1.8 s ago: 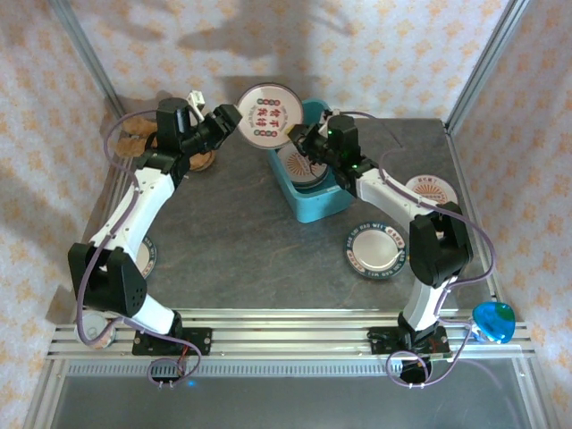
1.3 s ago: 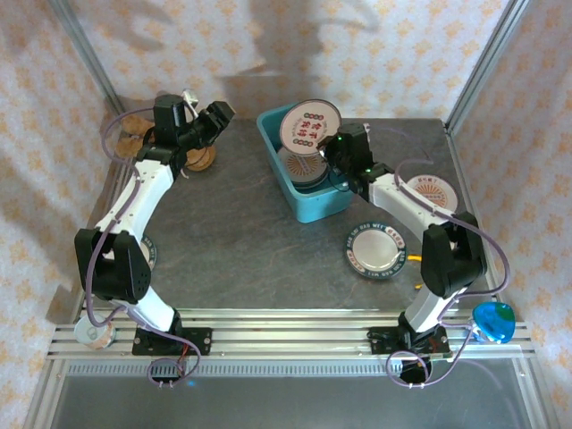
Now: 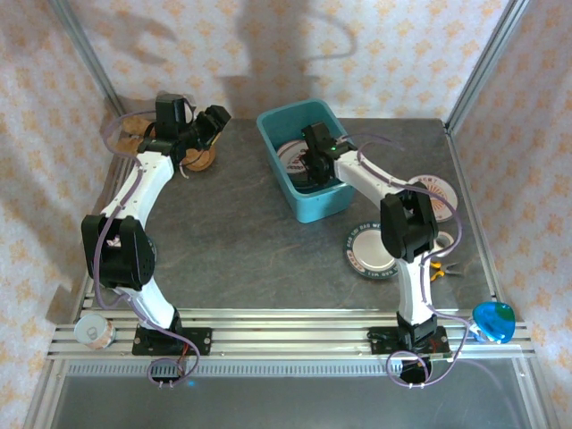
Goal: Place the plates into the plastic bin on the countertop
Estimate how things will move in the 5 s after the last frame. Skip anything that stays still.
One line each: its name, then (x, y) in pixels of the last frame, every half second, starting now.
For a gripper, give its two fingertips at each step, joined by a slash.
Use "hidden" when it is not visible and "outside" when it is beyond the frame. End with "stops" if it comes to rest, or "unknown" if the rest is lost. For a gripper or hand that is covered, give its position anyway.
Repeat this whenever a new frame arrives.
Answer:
green-rimmed white plate: (126, 258) (126, 258) (126, 258) (126, 258) (126, 258) (126, 258) (127, 258) (128, 257) (128, 256) (132, 256) (153, 246)
robot's left gripper: (218, 131)/(228, 116) (224, 132)/(234, 118) (203, 165)/(217, 150) (170, 201)/(188, 190) (146, 228)/(163, 220) (143, 241)/(157, 234) (144, 246)/(157, 239) (150, 243)/(156, 240) (151, 240)/(152, 239) (154, 238)/(155, 238) (170, 222)/(170, 222)
robot's right gripper: (311, 166)/(313, 168) (307, 167)/(317, 179) (314, 151)/(330, 166) (311, 136)/(330, 146) (315, 144)/(333, 151) (314, 147)/(331, 154) (314, 150)/(331, 157) (313, 151)/(330, 157) (313, 152)/(329, 159) (310, 152)/(326, 158) (277, 158)/(290, 159)

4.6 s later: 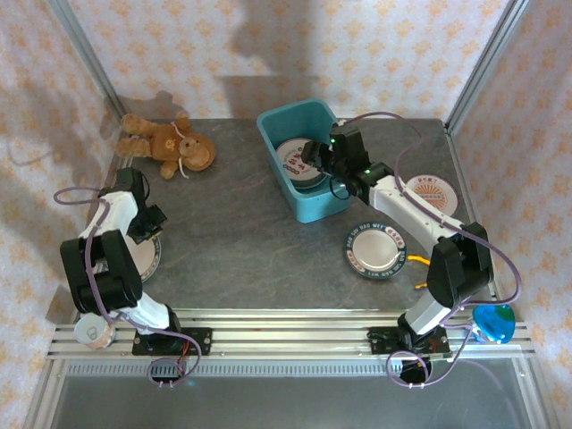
green-rimmed white plate: (132, 256) (158, 243) (194, 213) (209, 203) (217, 193) (215, 190) (217, 182) (258, 146) (299, 110) (303, 140) (302, 149)
robot's left gripper: (155, 234)/(155, 234) (172, 218)/(172, 218) (187, 195)/(187, 195) (206, 183)/(206, 183) (211, 174)/(211, 174) (212, 171)/(213, 171) (202, 155)/(216, 141) (186, 115)/(208, 102) (210, 120)/(230, 111) (214, 127)/(234, 118) (216, 138)/(235, 129)
robot's right gripper: (307, 151)/(323, 157) (269, 161)/(282, 161) (228, 196)/(241, 188) (223, 211)/(234, 199) (226, 207)/(236, 198) (235, 194)/(235, 194) (239, 184)/(239, 184) (271, 125)/(271, 125) (314, 126)/(314, 126) (315, 150)/(315, 150) (311, 166)/(312, 166)

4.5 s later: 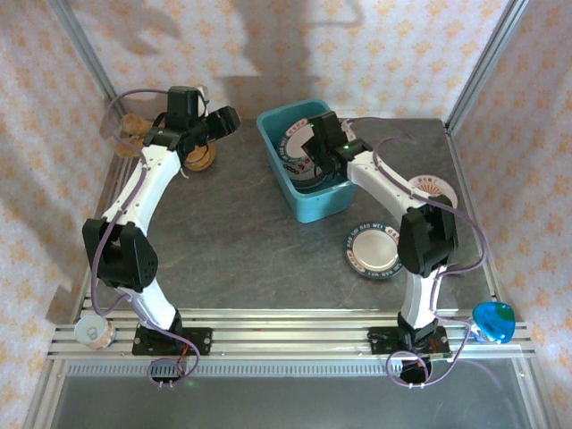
green-rimmed white plate: (303, 140) (302, 149) (302, 156) stops
robot's left gripper: (214, 127)/(234, 118) (216, 138)/(235, 130) (216, 147)/(235, 138) (218, 159)/(237, 151) (236, 174)/(254, 169) (240, 171)/(259, 166) (240, 168)/(259, 163) (241, 167)/(260, 163) (243, 164)/(262, 160) stops
robot's right gripper: (315, 151)/(315, 151) (311, 166)/(311, 166) (305, 166)/(311, 175) (307, 150)/(322, 169) (349, 149)/(369, 165) (388, 228)/(402, 247) (383, 247)/(396, 267) (379, 249)/(393, 268) (383, 255)/(398, 275) (380, 257)/(395, 276) (379, 253)/(392, 269)

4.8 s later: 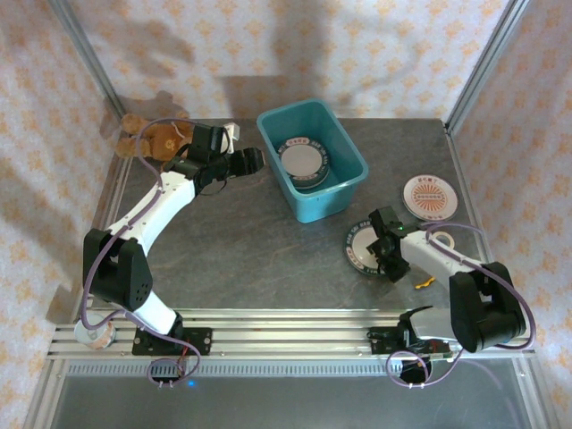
green-rimmed white plate: (374, 248) (373, 245) (371, 242) (371, 240) (370, 238) (366, 233) (364, 231) (364, 227) (365, 224) (375, 220) (392, 193)
robot's right gripper: (379, 254)/(393, 272) (383, 256)/(392, 267) (389, 257)/(394, 263) (384, 256)/(394, 270) (386, 259)/(393, 269) (383, 250)/(387, 256) (378, 243)/(385, 254) (380, 246)/(384, 254) (382, 242)/(383, 244) (395, 243)/(395, 243) (410, 213)/(410, 213)

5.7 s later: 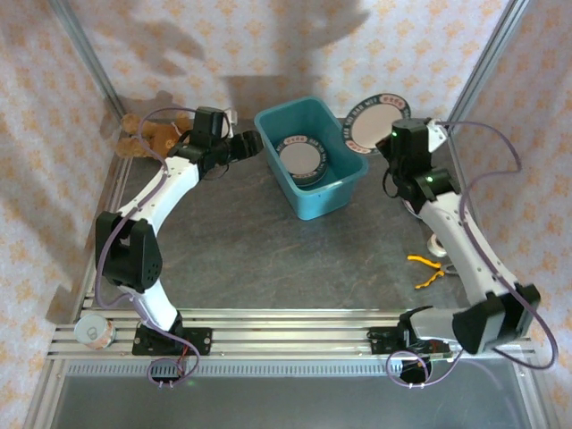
green-rimmed white plate: (376, 123) (322, 129) (302, 143) (300, 151) (300, 155) stops
robot's left gripper: (241, 149)/(259, 142) (232, 142)/(250, 134) (225, 145)/(243, 137) (225, 146)/(243, 137) (224, 151)/(242, 142) (225, 152)/(243, 143) (233, 151)/(250, 143) (243, 149)/(262, 144) (241, 145)/(261, 141) stops
robot's right gripper: (398, 140)/(398, 140) (339, 139)/(339, 139) (318, 148)/(318, 148) (316, 158)/(316, 158) (313, 166)/(319, 172) (306, 153)/(322, 166) (368, 144)/(384, 160) (416, 207)/(419, 228) (419, 205)/(416, 224) stops

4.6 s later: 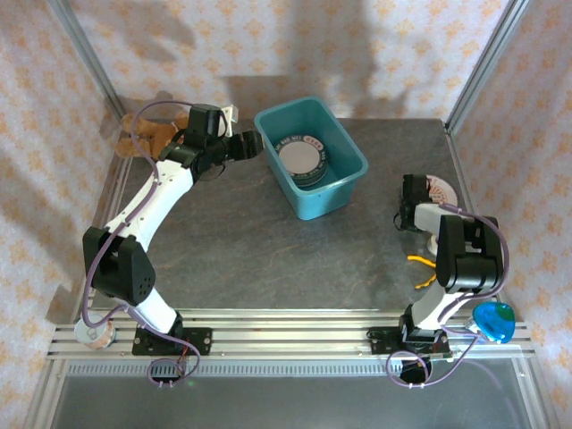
orange sunburst plate: (430, 198) (430, 196) (428, 192) (413, 184) (403, 185) (398, 187) (404, 175) (416, 139) (358, 102) (309, 129) (303, 143)
robot's left gripper: (239, 146)/(260, 142) (240, 143)/(261, 139) (241, 142)/(262, 138) (242, 143)/(262, 138) (242, 147)/(262, 142) (242, 146)/(262, 141) (242, 146)/(262, 141) (242, 145)/(262, 140) (235, 139)/(254, 133) (232, 139)/(251, 132) (229, 138)/(249, 131)
robot's right gripper: (421, 205)/(417, 222) (421, 210)/(418, 222) (418, 215)/(417, 219) (409, 204)/(409, 205) (407, 206)/(407, 206) (408, 205)/(408, 205) (411, 200)/(411, 200) (425, 163)/(425, 163) (378, 124)/(378, 124) (330, 142)/(330, 142) (319, 152)/(319, 152)

